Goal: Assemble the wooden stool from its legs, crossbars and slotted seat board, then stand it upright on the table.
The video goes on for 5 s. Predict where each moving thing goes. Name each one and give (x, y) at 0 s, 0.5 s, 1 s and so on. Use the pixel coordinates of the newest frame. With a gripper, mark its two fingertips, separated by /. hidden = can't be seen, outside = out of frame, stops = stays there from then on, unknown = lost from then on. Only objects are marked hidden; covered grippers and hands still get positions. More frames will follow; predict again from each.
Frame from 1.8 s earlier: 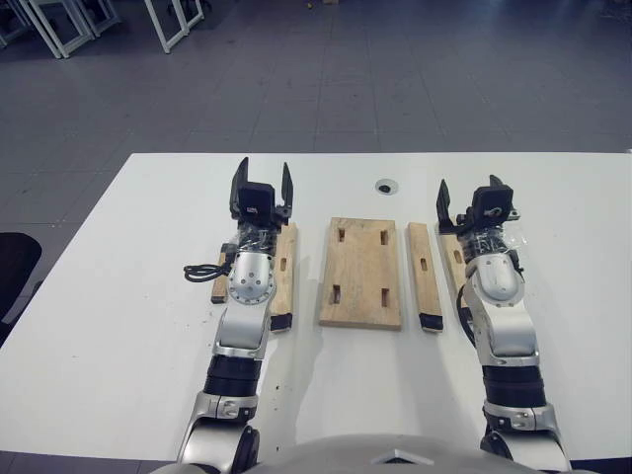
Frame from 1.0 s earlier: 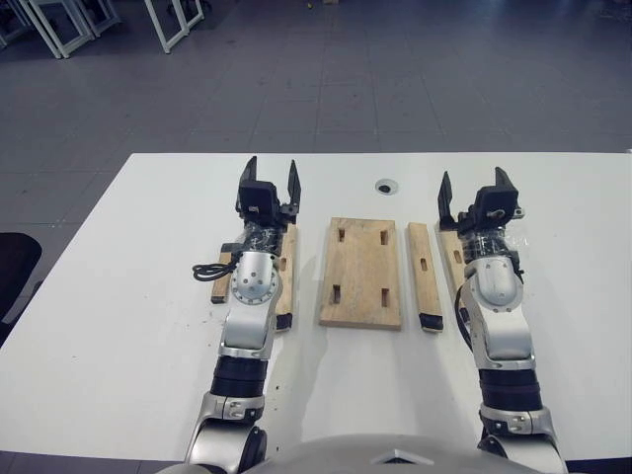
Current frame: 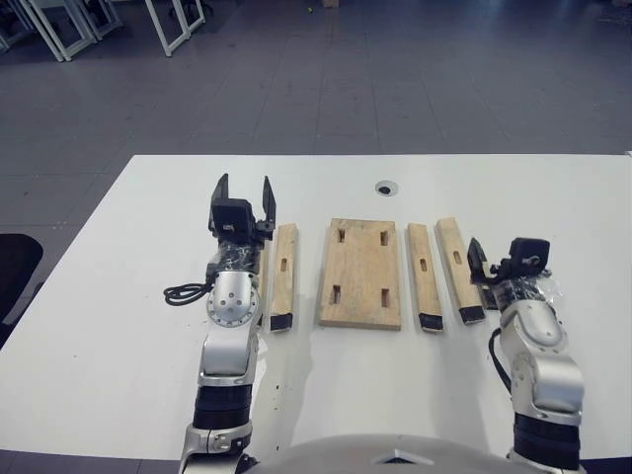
short wooden crossbar with taped ends: (484, 277) (484, 277) (484, 277) (491, 276) (428, 227) (379, 210) (363, 227) (343, 230) (292, 237) (240, 244) (240, 241)
left gripper: (226, 174)/(267, 176) (232, 181)/(271, 184) (233, 177)/(271, 181) (233, 179)/(271, 182) (308, 196)/(331, 196) (350, 201)/(365, 198) (344, 195)/(359, 191) (322, 201)/(335, 199) (269, 209)/(283, 209) (215, 217)/(230, 219) (226, 214)/(237, 217)
right gripper: (473, 237)/(517, 239) (483, 281)/(521, 281) (469, 285)/(505, 282) (485, 283)/(503, 282) (427, 244)/(445, 235) (384, 230)/(399, 215) (369, 246)/(383, 229) (372, 251)/(386, 234) (377, 262)/(394, 242) (383, 272)/(401, 250) (385, 275)/(404, 252)

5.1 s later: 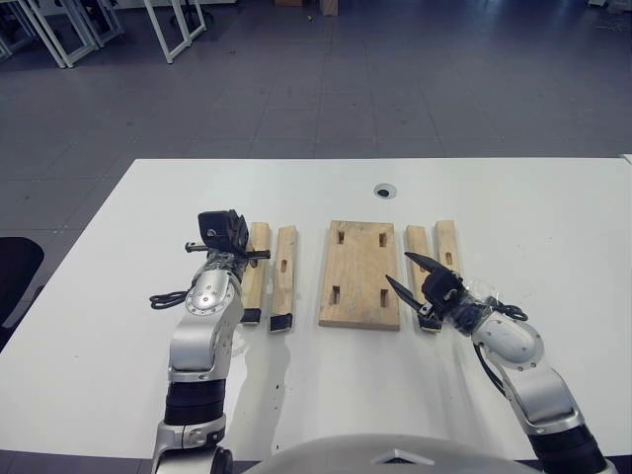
short wooden crossbar with taped ends: (242, 240) (231, 237) (228, 235) (229, 238) (246, 232) (256, 230) (259, 230) (253, 228) (264, 142) (336, 96) (367, 94)
slotted wooden leg: (255, 274) (246, 270) (243, 270) (257, 262) (266, 261) (269, 262) (270, 262) (263, 260) (283, 192) (375, 161) (413, 165)
slotted wooden leg: (283, 277) (283, 277) (283, 277) (285, 277) (289, 277) (289, 276) (294, 276) stops
left gripper: (231, 213)/(242, 216) (210, 208)/(236, 205) (152, 105)/(188, 103) (183, 165)/(208, 162) (159, 149)/(193, 146) (214, 246)/(248, 244) (253, 280)/(284, 283) (245, 285)/(268, 288) (255, 217)/(278, 217) (309, 204)/(330, 204) (317, 202)/(337, 201)
right gripper: (385, 275)/(404, 252) (385, 274)/(404, 252) (384, 274)/(403, 253) (384, 278)/(403, 256) (383, 280)/(402, 258) (386, 281)/(405, 260) (388, 279)/(406, 259) (390, 279)/(408, 258) (392, 237)/(417, 229) (396, 199)/(413, 186) (404, 190)/(409, 179)

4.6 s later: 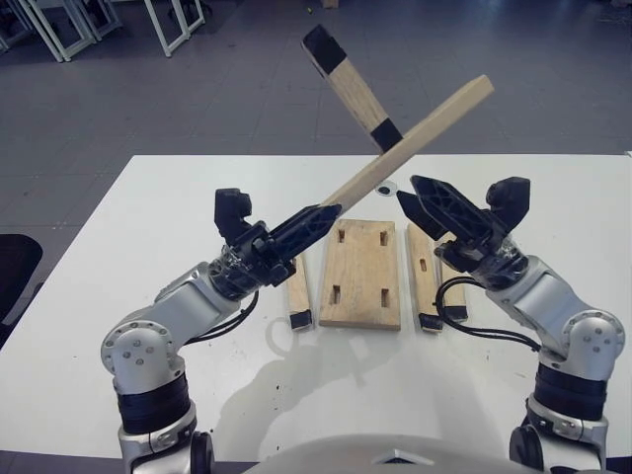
short wooden crossbar with taped ends: (353, 90) (371, 94) (389, 99) (404, 114) (415, 143) (410, 160) (384, 198) (368, 199) (358, 208) (360, 210) (365, 209)
slotted wooden leg: (397, 157) (417, 166) (437, 176) (451, 184) (457, 190) (454, 194) (433, 221) (414, 214) (406, 215) stops
slotted wooden seat board: (360, 274) (360, 274) (360, 274) (360, 273) (359, 273) (345, 281) (335, 295) stops
left gripper: (322, 205)/(342, 205) (316, 201)/(336, 200) (311, 196)/(330, 196) (312, 208)/(328, 215) (323, 246)/(332, 270) (314, 265)/(314, 298) (304, 275)/(299, 303) stops
right gripper: (397, 192)/(411, 177) (405, 190)/(409, 179) (414, 188)/(406, 181) (419, 191)/(411, 187) (419, 201)/(426, 197) (413, 210)/(430, 203) (396, 243)/(419, 230) (385, 236)/(408, 219) (380, 242)/(403, 221) stops

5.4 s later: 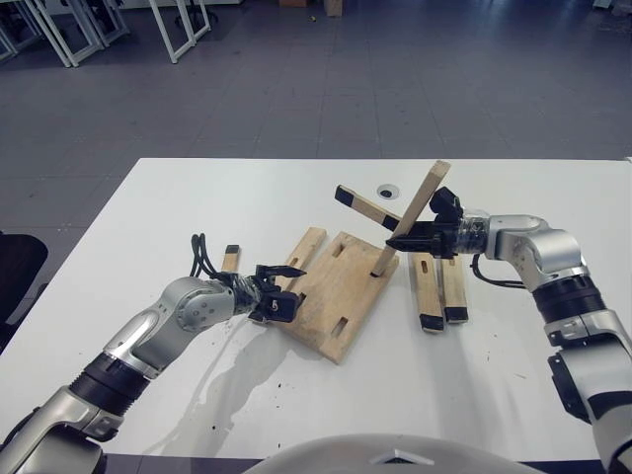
slotted wooden leg: (411, 218) (410, 218) (410, 218) (410, 218) (409, 216) (409, 215) (410, 210) (412, 199) (414, 189) stops
slotted wooden leg: (425, 278) (425, 278) (425, 278) (425, 278) (425, 278) (425, 278) (428, 277) (436, 275) (444, 272) stops
slotted wooden leg: (451, 272) (451, 272) (451, 272) (451, 272) (451, 272) (453, 272) (457, 243) (463, 170) (469, 97) (426, 89) (329, 136)
slotted wooden seat board: (338, 295) (338, 295) (338, 294) (337, 293) (334, 291) (338, 294) (350, 294) (372, 291) (395, 288) (404, 287) (404, 287)
left gripper: (306, 273)/(301, 299) (306, 271)/(301, 298) (306, 270)/(301, 298) (299, 267)/(296, 296) (282, 261)/(282, 292) (280, 270)/(283, 301) (288, 276)/(294, 307) (306, 274)/(315, 304) (324, 271)/(336, 300) (323, 202)/(346, 221) (339, 163)/(362, 164)
right gripper: (385, 242)/(406, 225) (374, 205)/(398, 181) (362, 168)/(390, 137) (383, 173)/(415, 147) (450, 242)/(490, 237) (451, 279)/(485, 275) (448, 273)/(477, 268) (453, 206)/(483, 205) (459, 139)/(489, 142) (433, 146)/(459, 144) (383, 220)/(398, 202)

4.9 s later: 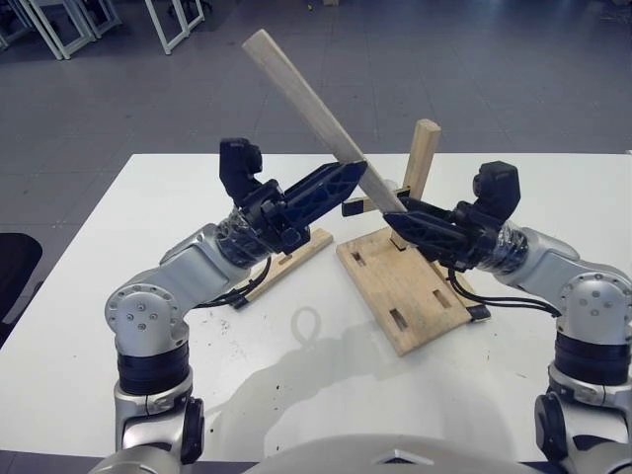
short wooden crossbar with taped ends: (376, 201) (376, 201) (375, 202) (369, 208) (361, 219) (361, 225) (361, 231) (362, 233) (362, 232) stops
slotted wooden leg: (415, 185) (415, 185) (414, 185) (407, 188) (395, 194) (393, 198) (391, 202) (392, 205) (396, 205) (399, 206) (402, 206)
slotted wooden leg: (334, 131) (311, 155) (281, 170) (274, 179) (299, 199) (303, 218) (307, 237) (312, 248) (315, 246) (319, 244) (321, 239)
slotted wooden seat board: (404, 287) (404, 287) (404, 288) (402, 292) (400, 299) (400, 303) (401, 307) (400, 310) (398, 312) stops
left gripper: (343, 163)/(367, 163) (326, 164)/(343, 166) (296, 166)/(312, 171) (280, 178)/(303, 185) (303, 199)/(328, 206) (306, 217)/(332, 224) (309, 236)/(337, 241) (313, 246)/(341, 252) (317, 243)/(344, 253) (321, 241)/(346, 254) (323, 237)/(346, 251)
right gripper: (383, 215)/(400, 198) (385, 239)/(391, 218) (387, 280)/(390, 253) (393, 321)/(396, 289) (401, 325)/(399, 294) (406, 329)/(403, 298) (411, 333)/(406, 303) (411, 336)/(407, 306) (404, 338)/(403, 307) (397, 340)/(399, 309) (392, 339)/(395, 308)

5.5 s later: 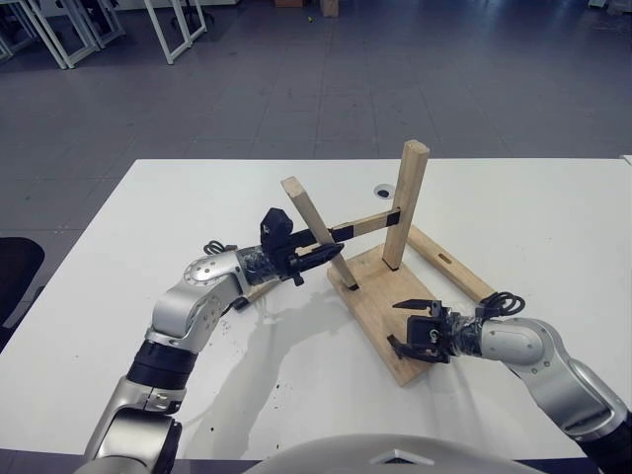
short wooden crossbar with taped ends: (365, 225) (367, 224) (381, 225) (398, 226) (411, 226) (414, 222) (412, 220) (407, 222) (403, 223) stops
short wooden crossbar with taped ends: (222, 274) hidden hidden hidden hidden hidden hidden hidden (216, 273) (226, 185) (242, 39)
slotted wooden leg: (405, 204) (407, 204) (423, 205) (442, 205) (455, 206) (455, 206) (452, 207) (450, 212) (449, 217) stops
slotted wooden leg: (320, 232) (324, 228) (341, 226) (360, 225) (373, 225) (372, 222) (368, 216) (363, 212) (358, 209) stops
slotted wooden seat board: (392, 312) (392, 312) (404, 311) (419, 310) (429, 309) (427, 308) (419, 306) (404, 308) (390, 310) (384, 311) (384, 311)
left gripper: (323, 232)/(344, 246) (329, 228)/(347, 242) (345, 227)/(362, 241) (365, 226)/(381, 241) (376, 226)/(392, 241) (352, 237)/(370, 254) (300, 256)/(318, 273) (259, 266)/(277, 276) (219, 275)/(237, 279) (208, 196)/(231, 205) (217, 59)/(249, 80)
right gripper: (388, 337)/(392, 305) (387, 337)/(391, 305) (385, 289)/(391, 258) (383, 230)/(392, 200) (383, 202)/(394, 174) (408, 166)/(437, 142) (442, 122)/(489, 97) (432, 191)/(470, 162) (422, 261)/(450, 228) (402, 224)/(426, 203) (375, 118)/(398, 119)

